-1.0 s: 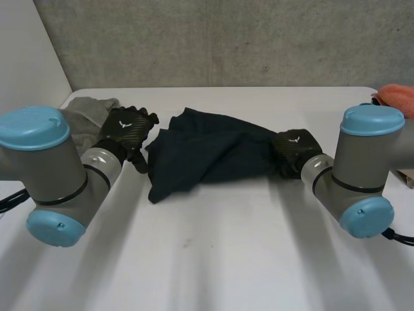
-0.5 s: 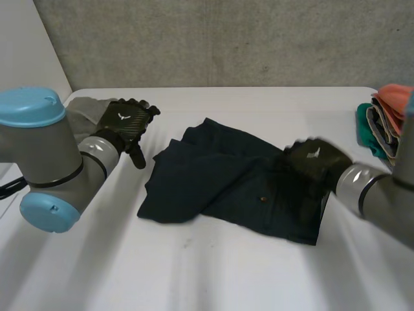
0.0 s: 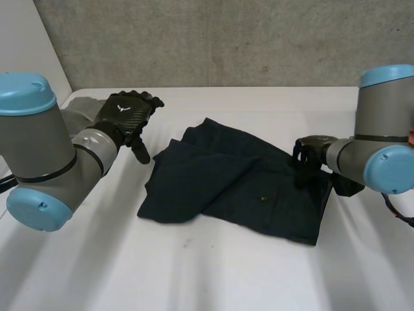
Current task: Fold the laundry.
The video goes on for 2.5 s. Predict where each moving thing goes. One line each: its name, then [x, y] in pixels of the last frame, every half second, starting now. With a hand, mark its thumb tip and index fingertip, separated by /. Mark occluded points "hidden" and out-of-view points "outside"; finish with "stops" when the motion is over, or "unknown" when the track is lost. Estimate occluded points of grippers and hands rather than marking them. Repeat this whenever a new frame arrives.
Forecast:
dark navy shorts: [233, 183] [232, 168] [232, 178] [228, 170] [218, 144] [191, 93]
left black-gloved robot hand: [146, 162]/[162, 105] [161, 159]/[186, 122] [166, 145]/[180, 126] [162, 124]/[172, 112] [149, 98]/[159, 86] [122, 73]/[133, 60]
right black-gloved robot hand: [299, 185]/[294, 166] [285, 142]/[273, 129] [298, 159]/[278, 128] [293, 146]/[276, 122] [277, 114]/[268, 105] [270, 80]/[260, 66]

